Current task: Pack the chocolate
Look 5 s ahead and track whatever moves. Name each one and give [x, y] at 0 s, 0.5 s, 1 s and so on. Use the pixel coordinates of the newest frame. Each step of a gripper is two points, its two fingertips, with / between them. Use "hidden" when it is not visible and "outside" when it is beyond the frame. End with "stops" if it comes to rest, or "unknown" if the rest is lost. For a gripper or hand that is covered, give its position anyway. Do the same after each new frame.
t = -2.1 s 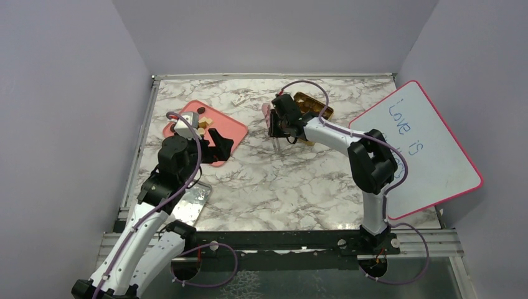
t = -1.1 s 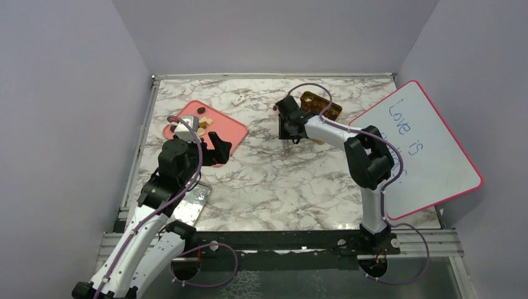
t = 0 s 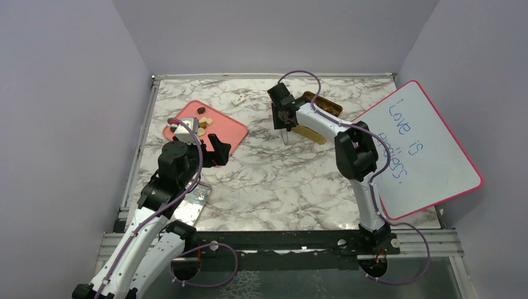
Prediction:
pink-tipped tongs: [280, 121] [281, 120] [282, 123] [284, 121] [297, 114] [318, 115] [318, 118] [317, 121] [316, 124] [304, 136] [285, 154]
robot's left gripper: [206, 144]/[229, 144] [205, 144]/[228, 144] [205, 144]/[228, 144] [204, 144]/[227, 144] [204, 144]/[227, 144] [204, 144]/[227, 144] [203, 144]/[227, 144] [203, 144]/[227, 144] [205, 145]/[229, 145] [204, 146]/[228, 147] [189, 143]/[215, 142]
robot's right gripper: [279, 127]/[286, 126] [281, 125]/[287, 124] [283, 131]/[287, 130] [283, 130]/[287, 129] [298, 121]/[302, 121] [318, 123]/[322, 123] [318, 125]/[323, 125] [317, 125]/[323, 125] [318, 128]/[324, 128] [302, 147]/[308, 146] [281, 165]/[287, 163]

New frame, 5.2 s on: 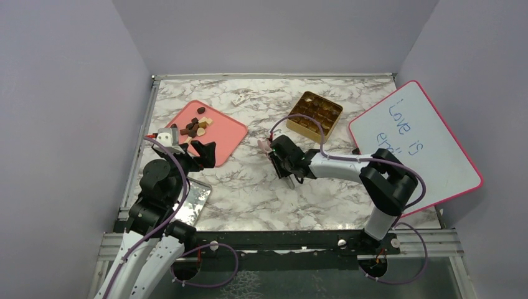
pink-tipped tongs: [276, 163] [276, 165] [276, 163] [266, 159] [262, 159] [251, 154] [231, 146] [219, 143] [215, 144] [216, 143] [223, 142]
robot's left gripper: [188, 143]/[213, 141] [190, 143]/[216, 141] [206, 148]/[228, 145] [220, 145]/[240, 142] [215, 152]/[236, 148] [207, 145]/[230, 143] [175, 147]/[200, 142] [167, 148]/[193, 141] stops
robot's right gripper: [277, 170]/[283, 167] [275, 171]/[284, 167] [278, 169]/[285, 165] [266, 169]/[271, 164] [264, 167]/[269, 161] [258, 163]/[264, 157] [234, 152]/[239, 147] [224, 150]/[229, 145] [219, 149]/[224, 143] [221, 149]/[224, 145] [228, 151]/[231, 147]

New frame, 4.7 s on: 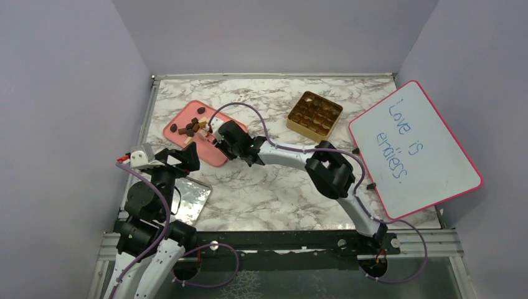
pink-tipped tongs: [217, 144] [226, 141] [258, 135] [297, 126] [327, 119] [329, 120] [329, 121] [328, 120] [324, 118] [290, 127] [237, 139]
white oval chocolate: [202, 132] [209, 130] [238, 122] hidden hidden hidden hidden hidden hidden hidden [321, 115]
robot's left gripper: [167, 148]/[193, 141] [168, 148]/[193, 141] [183, 146]/[208, 143] [185, 146]/[210, 143] [185, 146]/[211, 144] [185, 146]/[210, 144] [185, 146]/[210, 144] [185, 146]/[210, 144] [185, 146]/[210, 144] [181, 146]/[207, 143] [168, 148]/[194, 143]
robot's right gripper: [224, 151]/[227, 147] [234, 149]/[237, 145] [265, 139]/[268, 137] [307, 127]/[312, 126] [326, 124]/[330, 124] [329, 125]/[334, 125] [328, 126]/[336, 125] [327, 124]/[335, 124] [322, 123]/[329, 123] [287, 131]/[294, 128] [239, 144]/[244, 139]

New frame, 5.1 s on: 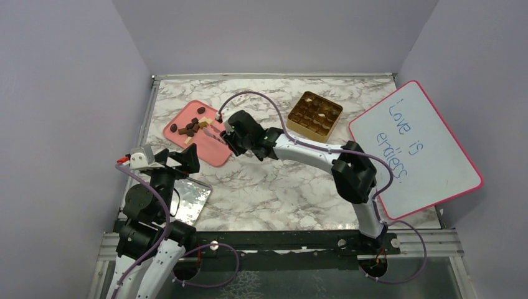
pink-tipped tongs: [225, 142] [218, 138] [215, 136] [214, 135] [216, 136] [219, 134] [242, 134] [290, 126] [332, 119] [335, 123] [336, 125]
caramel-coloured chocolate: [203, 125] [203, 125] [202, 125] [201, 125] [203, 126] [206, 124] [223, 125] hidden hidden hidden hidden
robot's left gripper: [167, 148]/[193, 143] [166, 149]/[192, 143] [166, 149]/[192, 143] [166, 149]/[192, 144] [166, 149]/[192, 144] [166, 149]/[192, 144] [172, 147]/[198, 143] [189, 146]/[214, 145] stops
robot's right gripper: [231, 146]/[236, 141] [222, 143]/[226, 137] [219, 140]/[223, 134] [220, 140]/[224, 134] [222, 142]/[225, 138] [226, 141]/[229, 138] [248, 140]/[252, 137] [298, 127]/[302, 125] [332, 125]/[338, 125] [336, 131]/[342, 131] [335, 130]/[343, 130]

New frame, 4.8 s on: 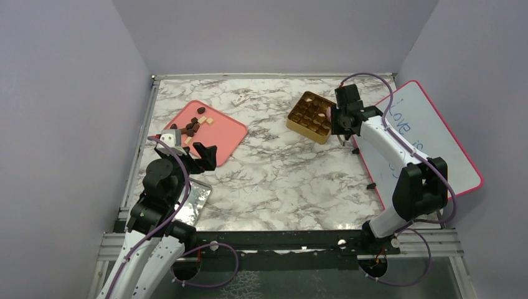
pink-tipped tongs: [337, 126] [335, 125] [313, 125] [282, 125] [257, 126] [236, 128] [227, 128] [226, 130] [225, 131] [230, 134] [232, 135]
robot's left gripper: [189, 146]/[215, 145] [189, 146]/[214, 145] [189, 146]/[214, 145] [184, 146]/[209, 144] [173, 147]/[199, 143] stops
robot's right gripper: [336, 131]/[343, 131] [334, 130]/[342, 130] [327, 127]/[334, 127] [285, 129]/[292, 127] [239, 134]/[245, 129] [229, 134]/[234, 128] [227, 133]/[232, 128] [227, 136]/[232, 132] [230, 138]/[233, 134] [234, 140]/[237, 137] [240, 142]/[243, 139]

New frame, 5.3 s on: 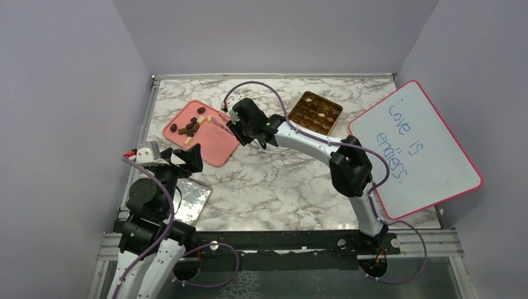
pink-tipped tongs: [232, 133] [224, 127] [223, 128] [222, 130] [222, 130] [221, 130] [228, 136] [239, 143] [245, 146] stops
robot's left gripper: [171, 147]/[197, 143] [171, 147]/[197, 143] [171, 147]/[197, 143] [171, 147]/[197, 143] [171, 147]/[197, 143] [171, 147]/[197, 143] [171, 147]/[197, 143] [187, 149]/[208, 142] [208, 148]/[227, 138] [198, 146]/[219, 134] [176, 135]/[195, 121]
robot's right gripper: [238, 139]/[242, 134] [228, 134]/[233, 129] [227, 136]/[232, 131] [227, 140]/[232, 135] [228, 139]/[233, 134] [228, 138]/[232, 133] [233, 145]/[236, 141] [247, 153]/[250, 149] [246, 155]/[249, 150] [250, 153]/[254, 148] [250, 153]/[254, 149]

